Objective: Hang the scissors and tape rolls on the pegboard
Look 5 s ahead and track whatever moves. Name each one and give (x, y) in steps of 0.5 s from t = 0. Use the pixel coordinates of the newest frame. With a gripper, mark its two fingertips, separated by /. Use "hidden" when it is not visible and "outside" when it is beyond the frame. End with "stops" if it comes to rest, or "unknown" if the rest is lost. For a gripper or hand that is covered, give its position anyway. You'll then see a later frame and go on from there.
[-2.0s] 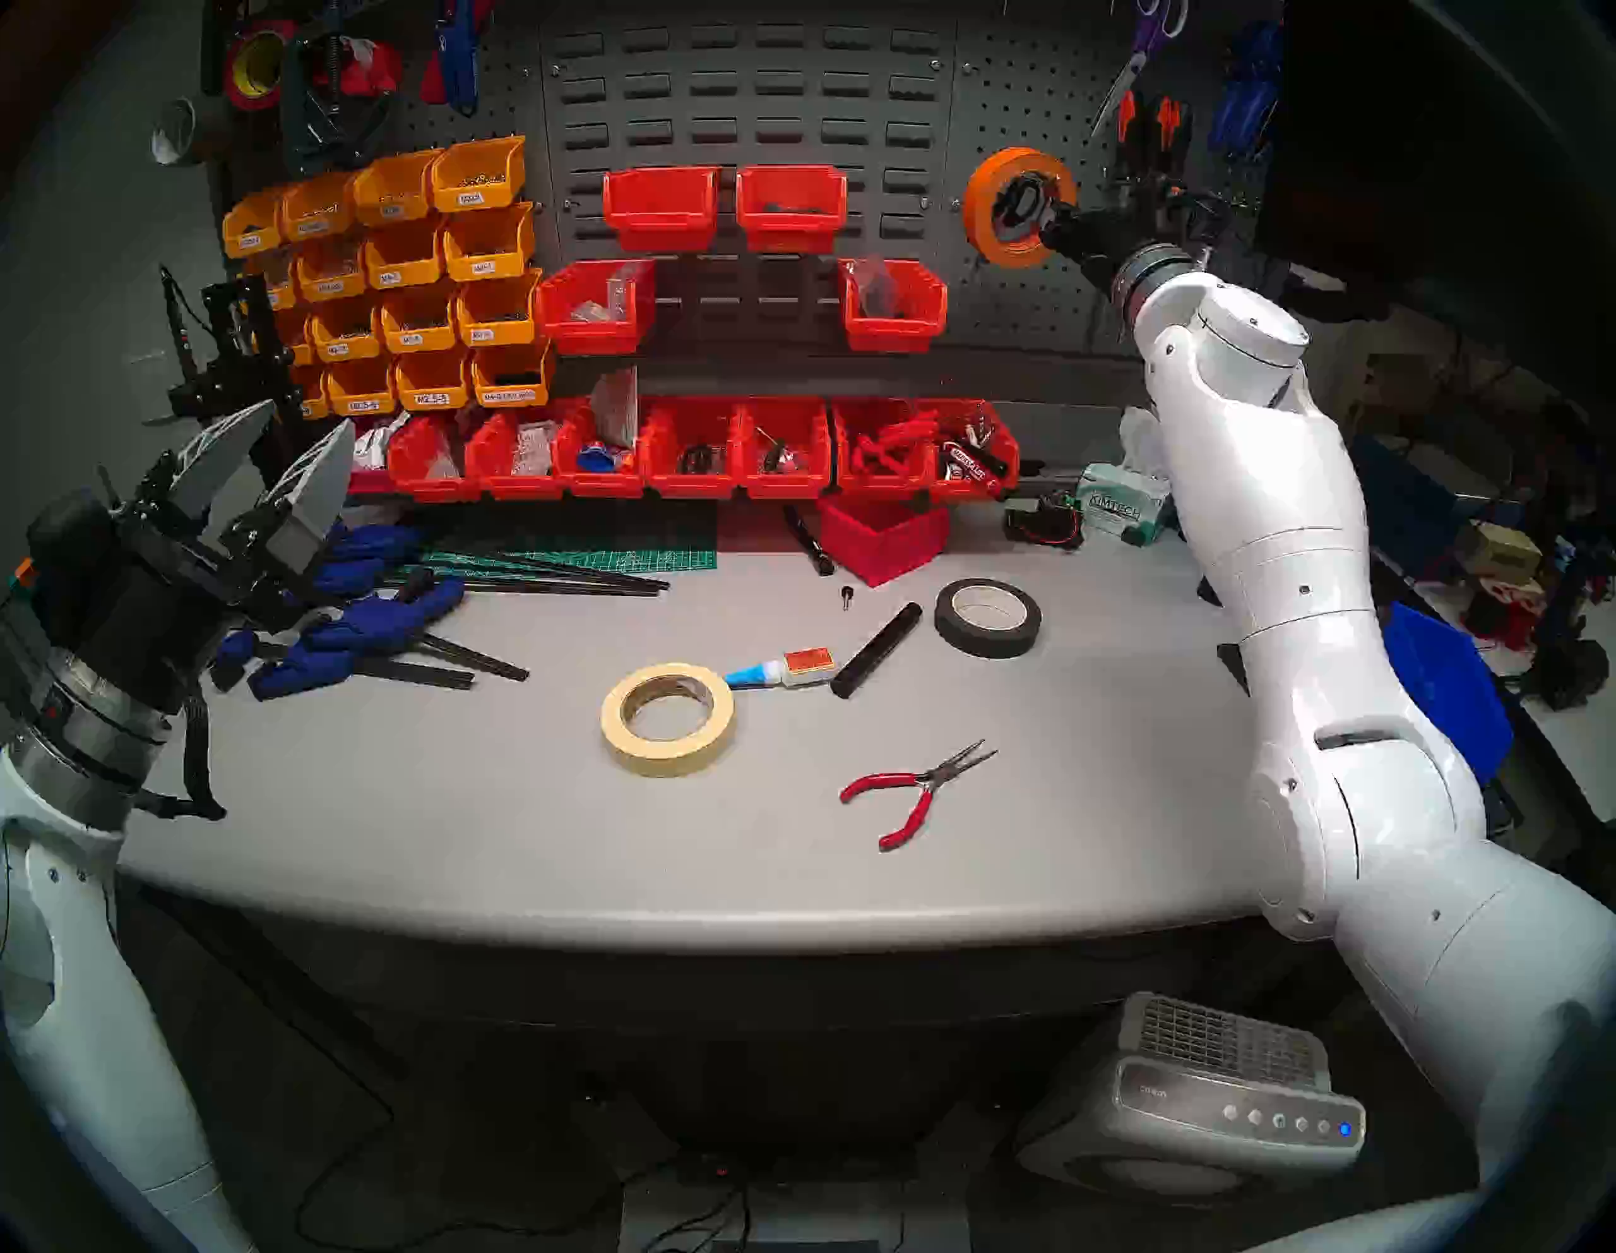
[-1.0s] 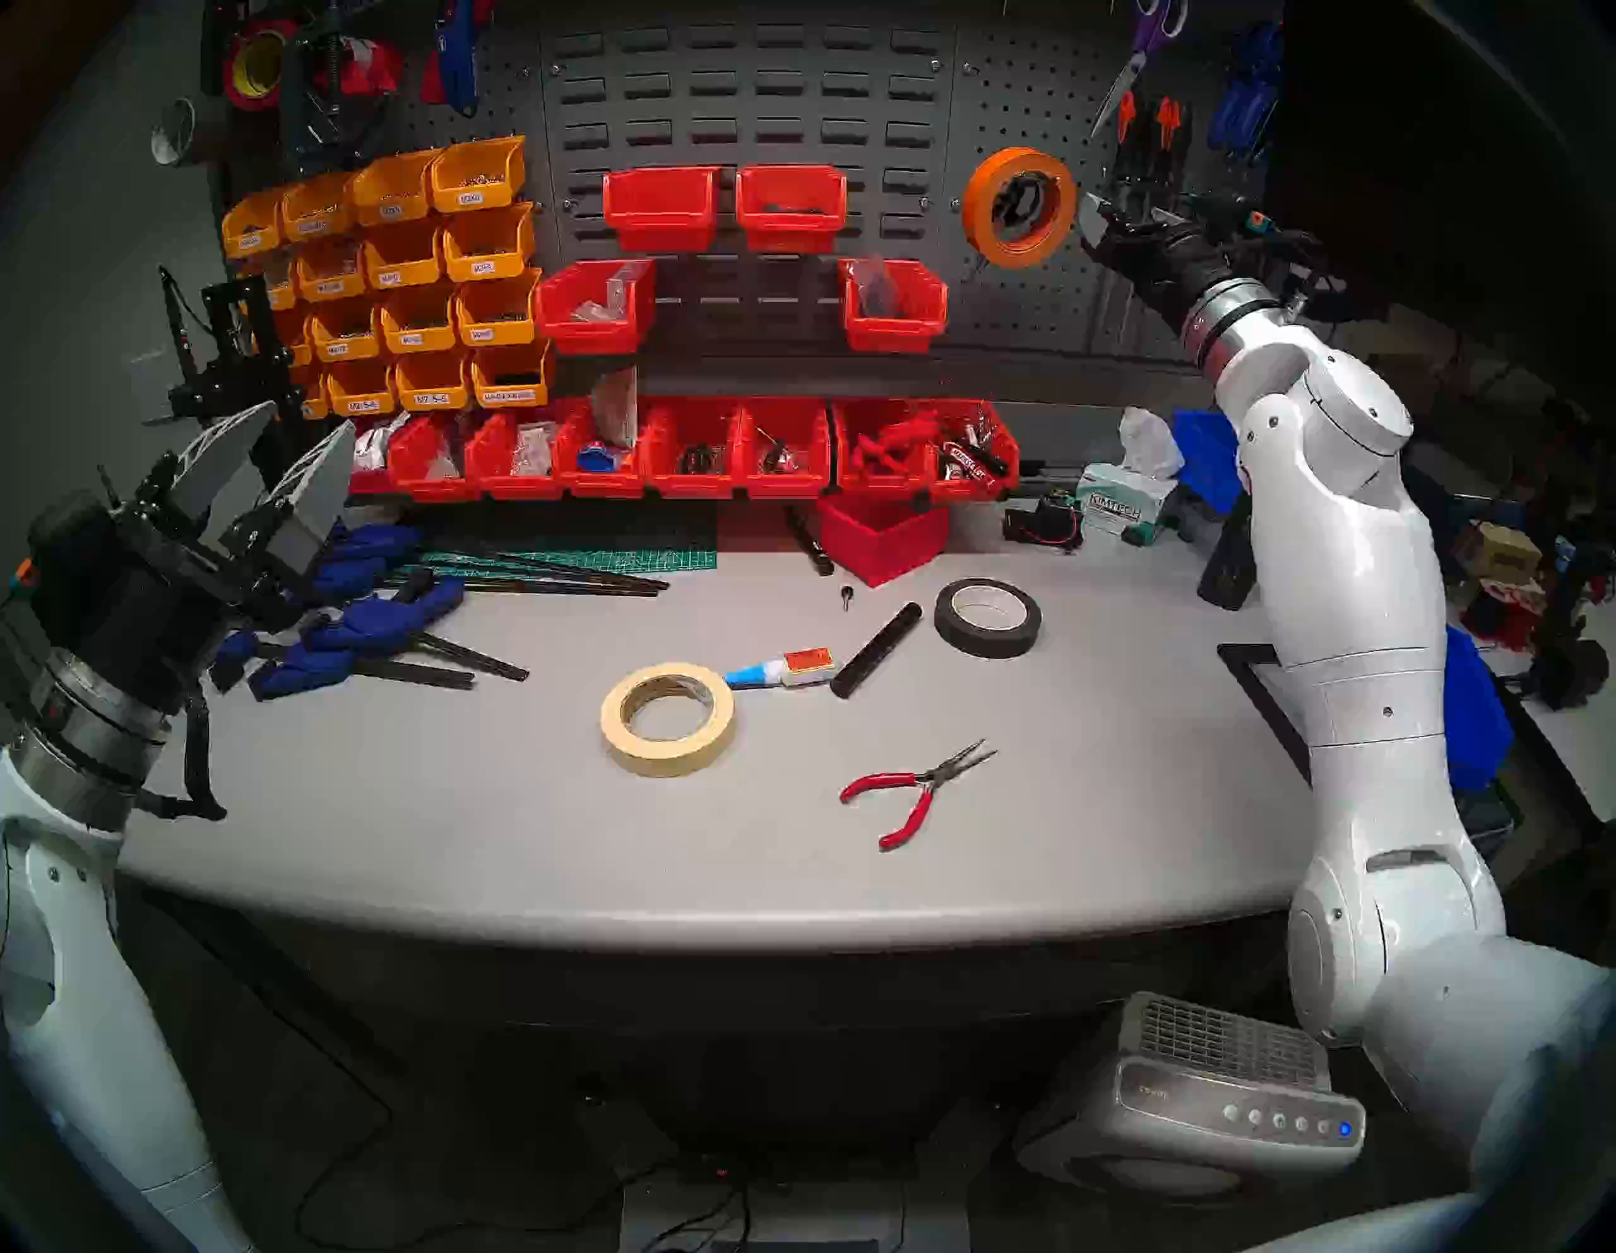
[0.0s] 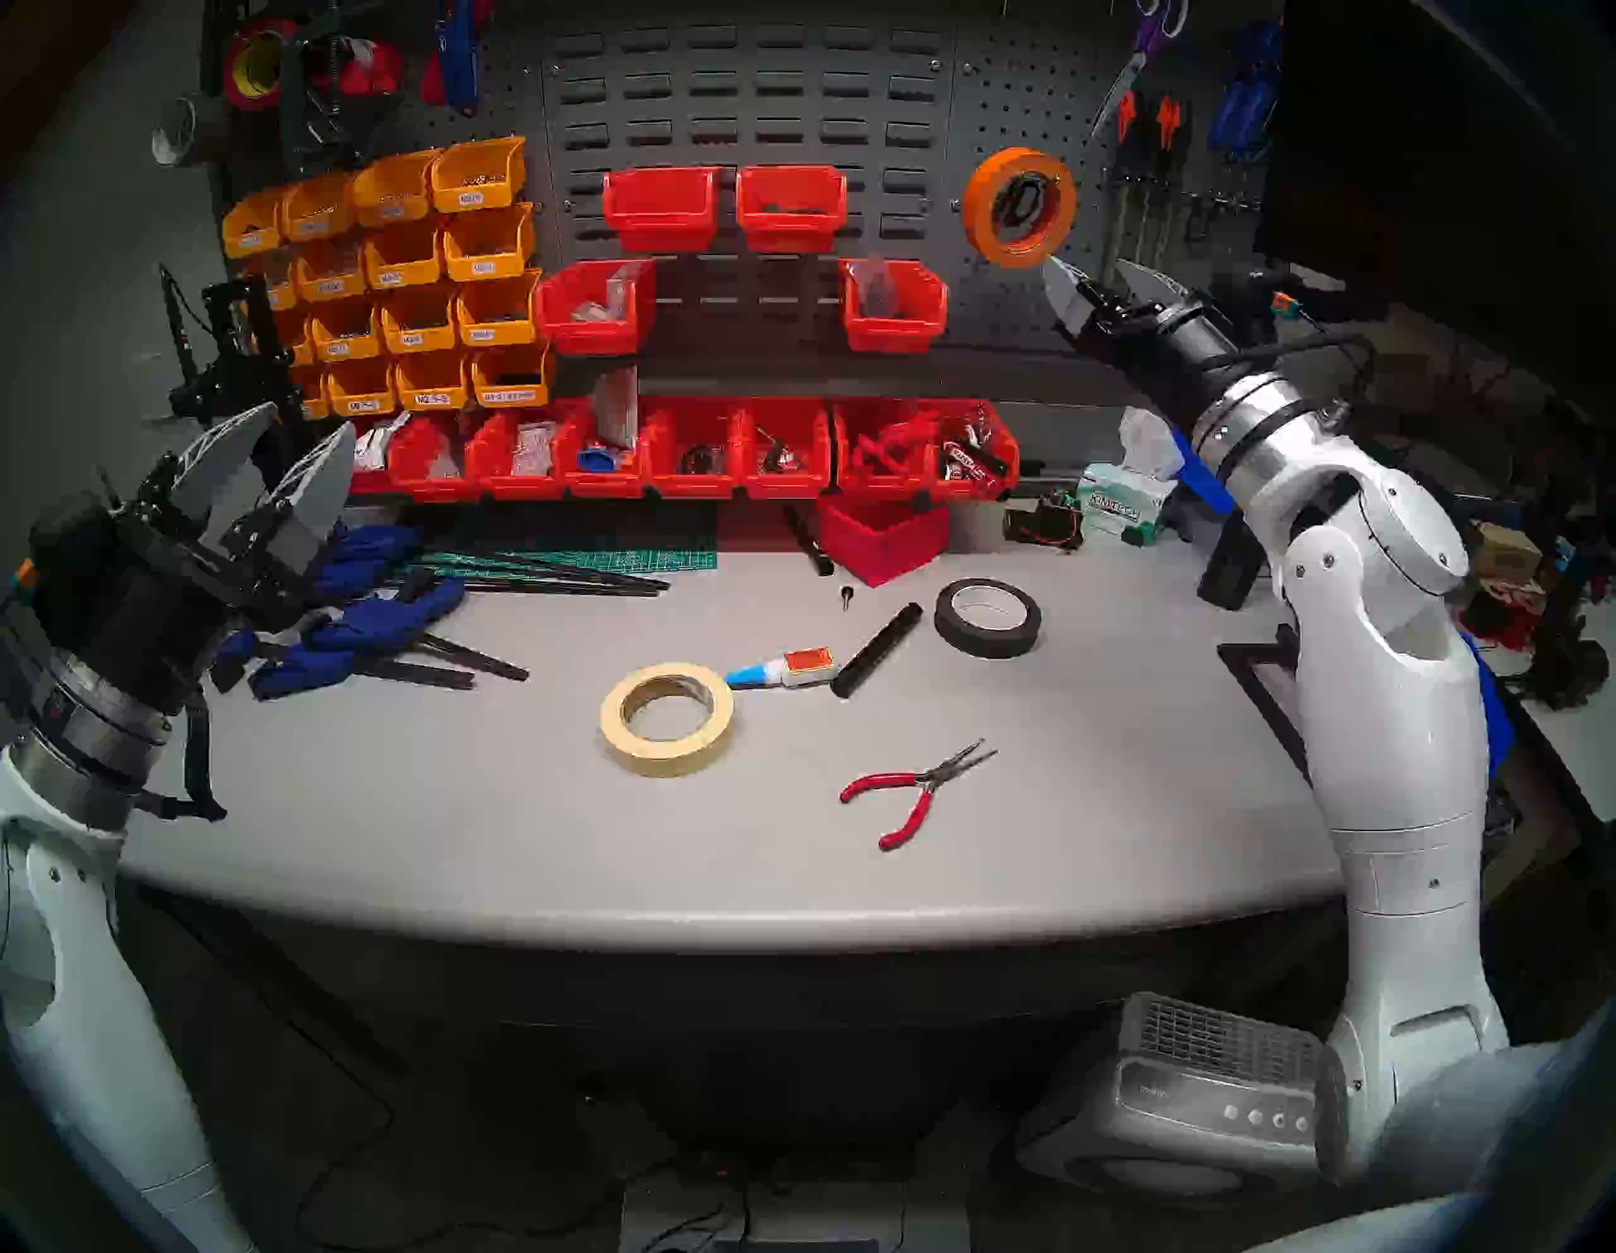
robot's right gripper: (1151, 293)/(1087, 291) (1180, 323)/(1114, 322) (1214, 366)/(1145, 360) (1233, 407)/(1161, 394) (1182, 436)/(1110, 427) (1042, 507)/(968, 517) (946, 559)/(872, 581) (856, 626)/(788, 658) (814, 656)/(748, 695) (804, 657)/(742, 697) (776, 651)/(715, 692)

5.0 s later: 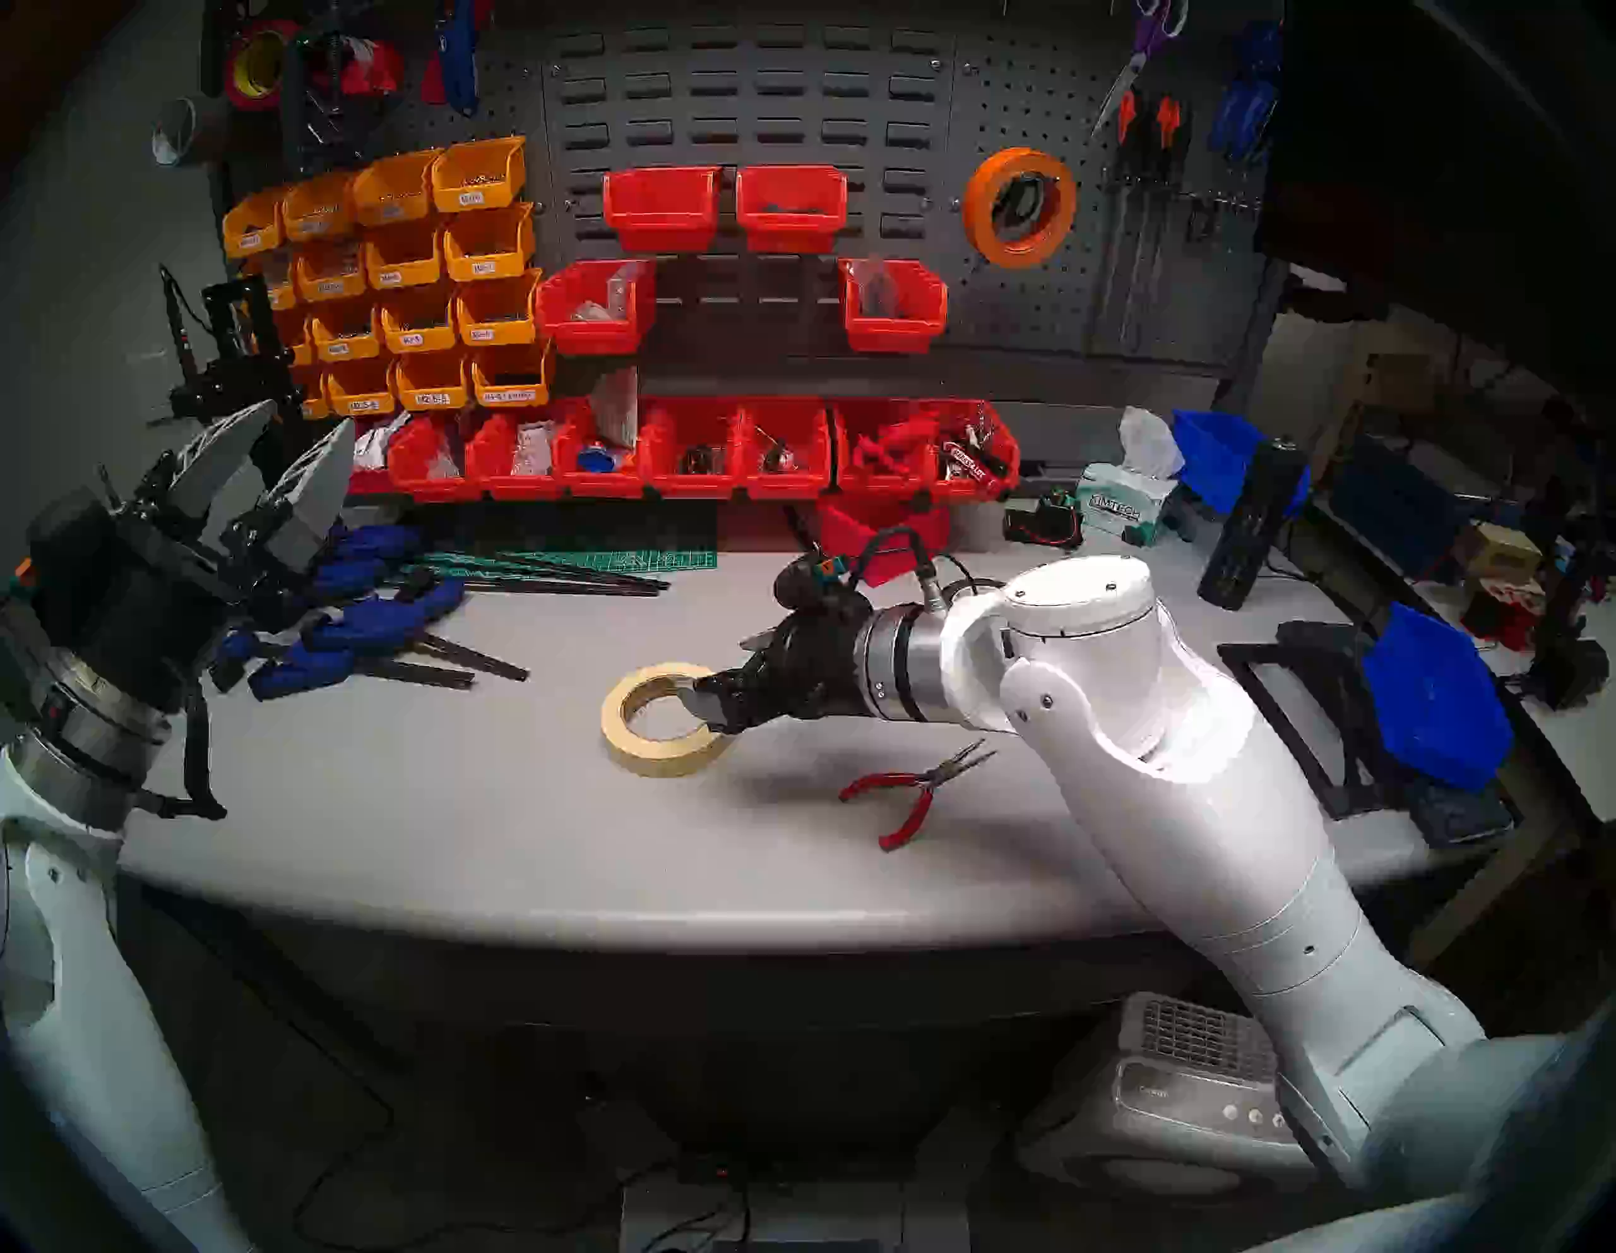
beige masking tape roll: (667, 717) (667, 717) (667, 717) (667, 717) (667, 717) (679, 697) (694, 672) (709, 647) (785, 533) (879, 419) (1018, 313)
robot's right gripper: (776, 651)/(715, 692) (760, 625)/(703, 669) (764, 644)/(714, 691) (760, 655)/(715, 705) (748, 653)/(706, 702) (731, 652)/(699, 694) (734, 661)/(730, 666) (758, 612)/(754, 617) (856, 497)/(852, 501) (965, 394)/(959, 397) (1109, 309)/(1102, 310)

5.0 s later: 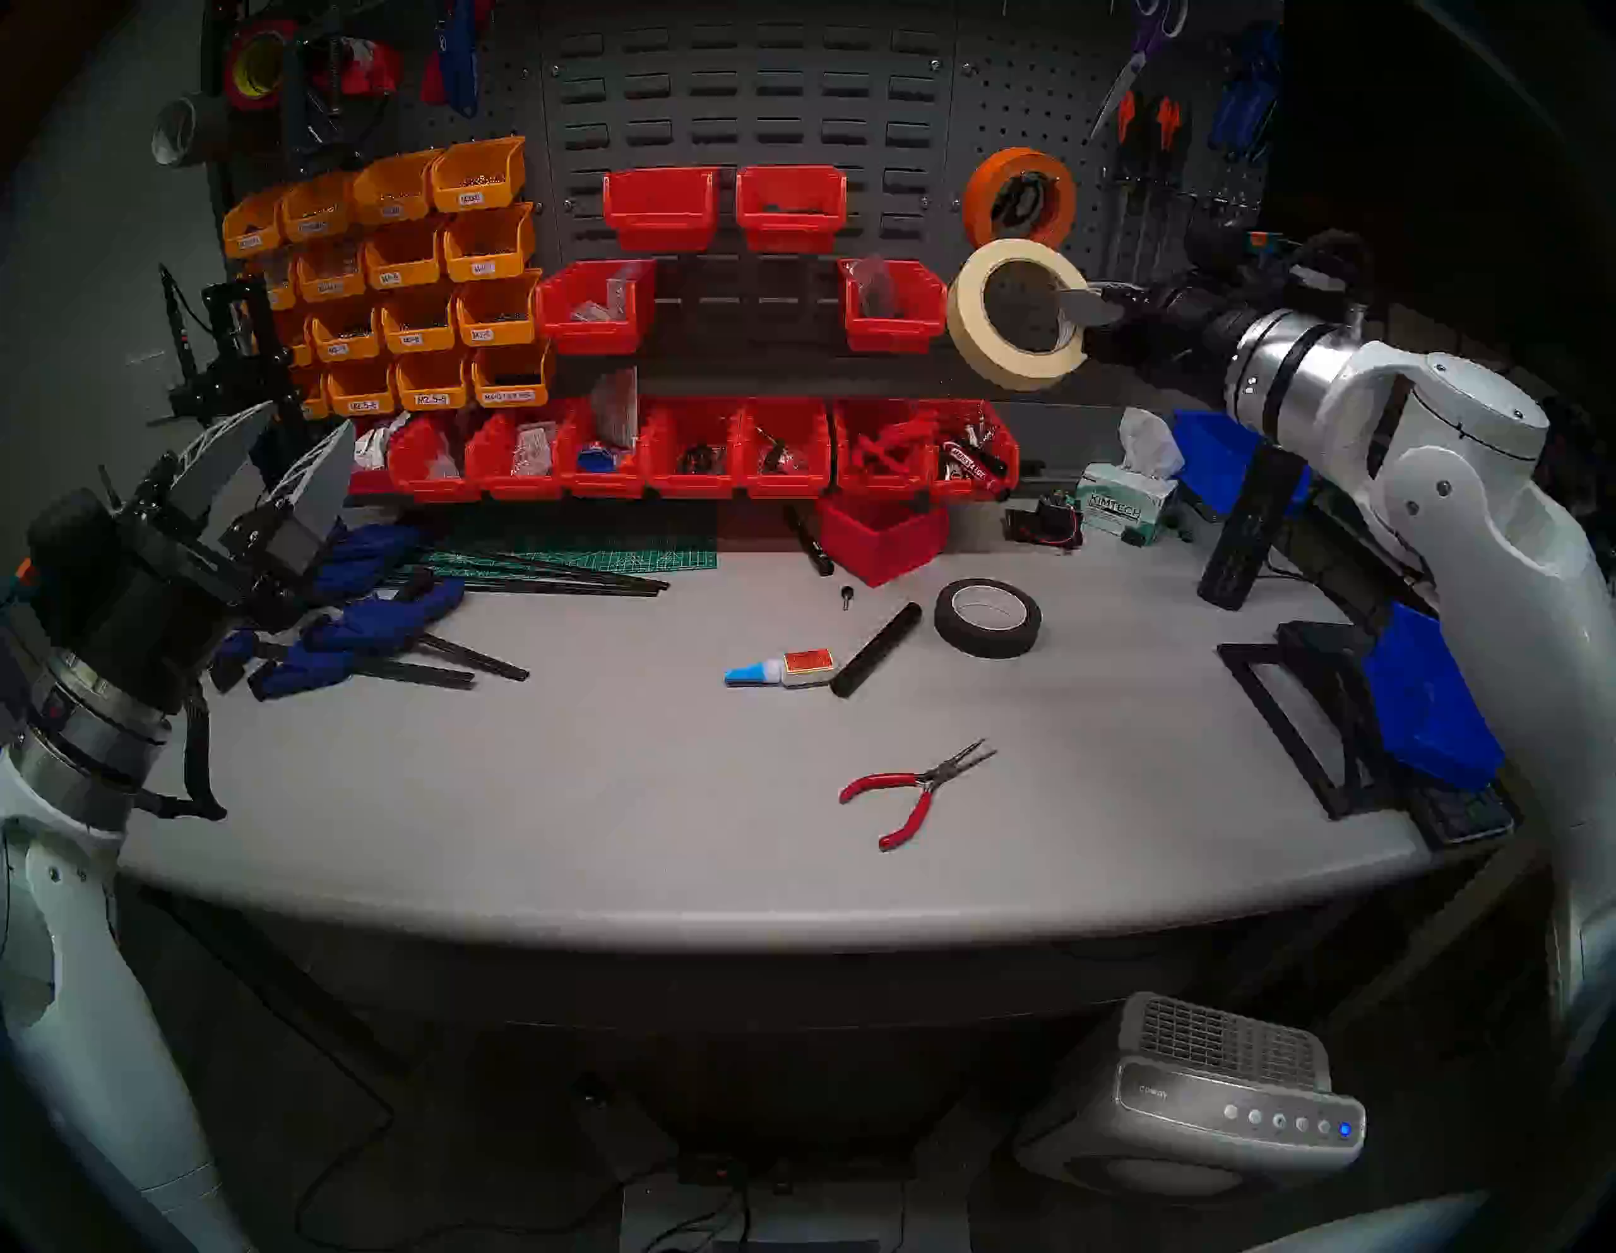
beige masking tape roll: (1018, 313) (1144, 261) (1178, 251) (1144, 255) (1135, 221) (1126, 213) (1111, 205) (1101, 189) (1086, 197) (1071, 177) (1073, 194)
robot's right gripper: (1109, 309)/(1102, 310) (1250, 265)/(1243, 264) (1272, 289)/(1267, 287) (1230, 292)/(1226, 290) (1220, 258)/(1216, 256) (1216, 242)/(1213, 241) (1197, 234)/(1193, 232) (1182, 216)/(1179, 215) (1164, 218)/(1161, 217) (1149, 195)/(1146, 194) (1151, 207)/(1148, 206)

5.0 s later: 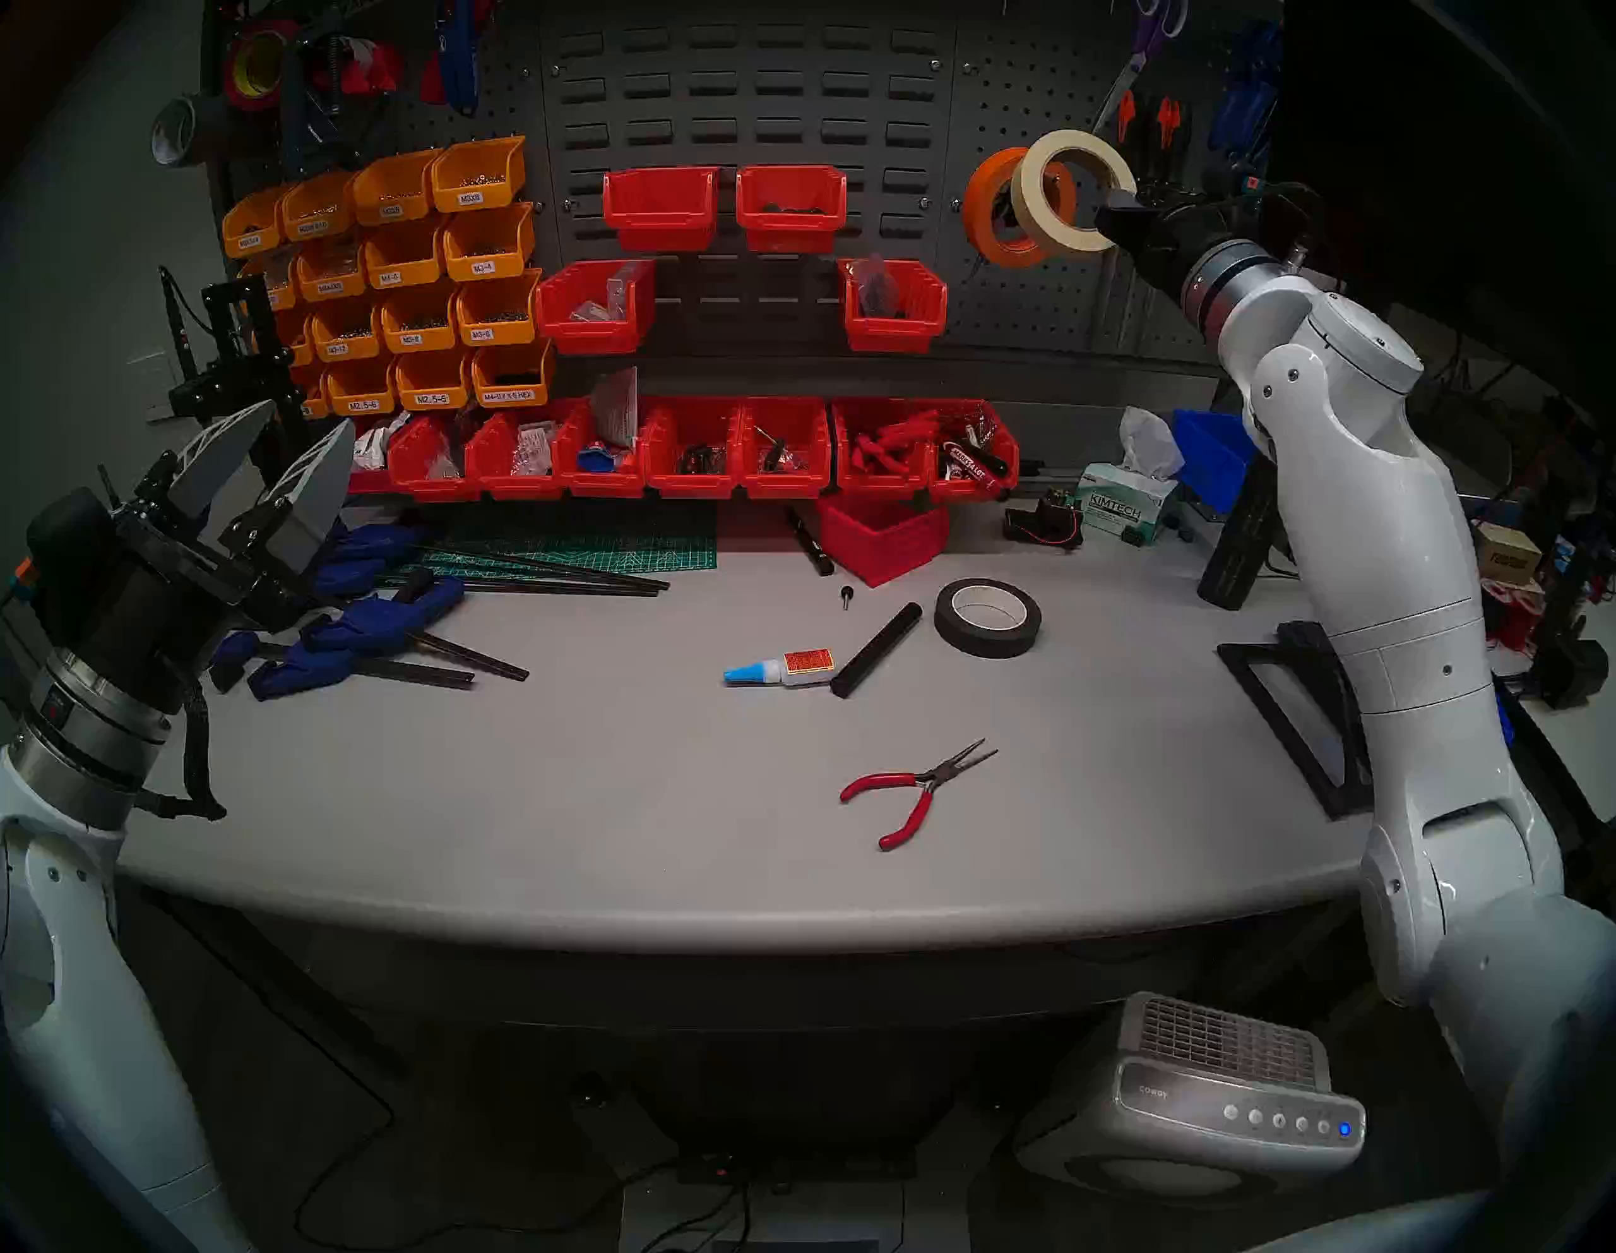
beige masking tape roll: (1073, 194) (1071, 197) (1063, 199) (1056, 201) (1050, 202) (1046, 202) (1039, 202) (1026, 204) stops
robot's right gripper: (1151, 207)/(1148, 206) (1148, 212)/(1144, 211) (1130, 214)/(1127, 213) (1136, 206)/(1134, 205) (1120, 214)/(1117, 213) (1115, 212)/(1112, 211) (1110, 215)/(1107, 215) (1089, 220)/(1086, 219) (1087, 214)/(1085, 213) (1140, 215)/(1068, 201) (1158, 245)/(1089, 229)

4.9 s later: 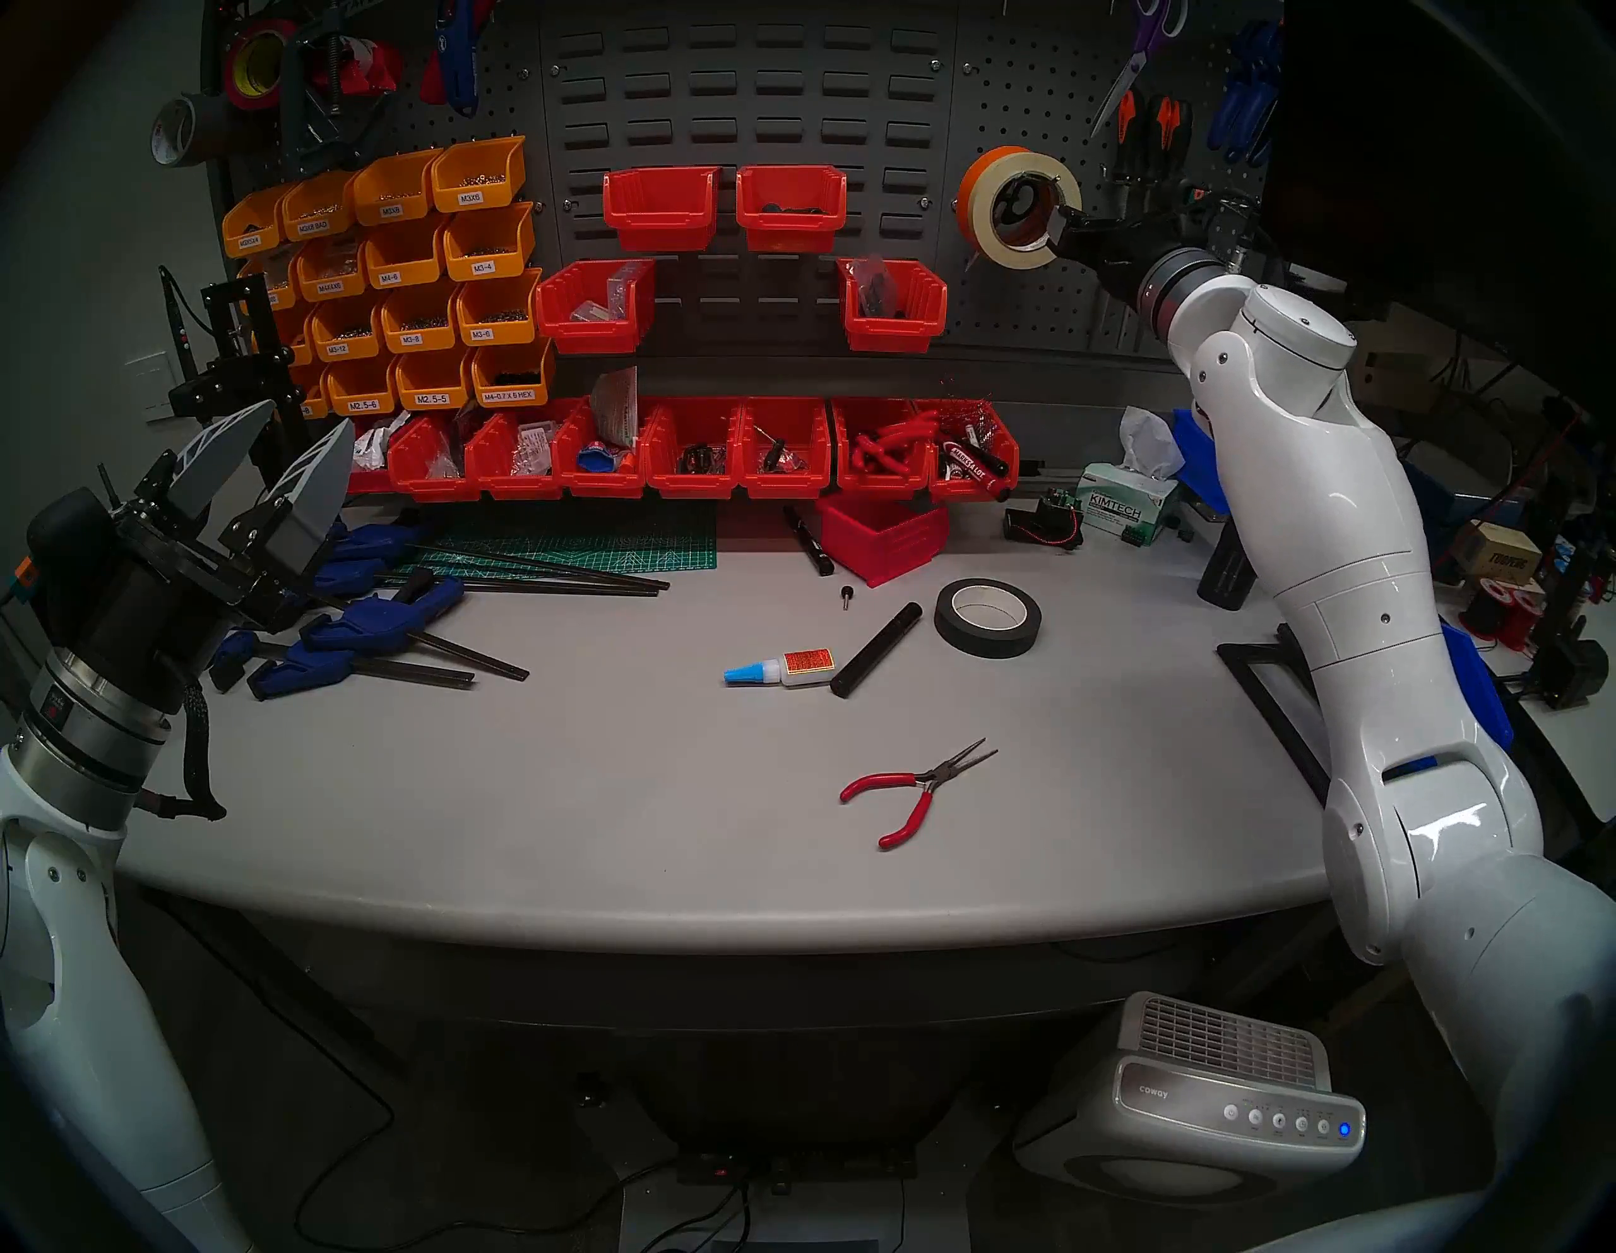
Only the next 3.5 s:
robot's right gripper: (1151, 239)/(1082, 223) (1178, 244)/(1110, 228) (1177, 260)/(1110, 245) (1159, 293)/(1093, 282) (1175, 330)/(1108, 319) (1233, 372)/(1165, 351) (1262, 441)/(1194, 419) (1264, 463)/(1196, 441)

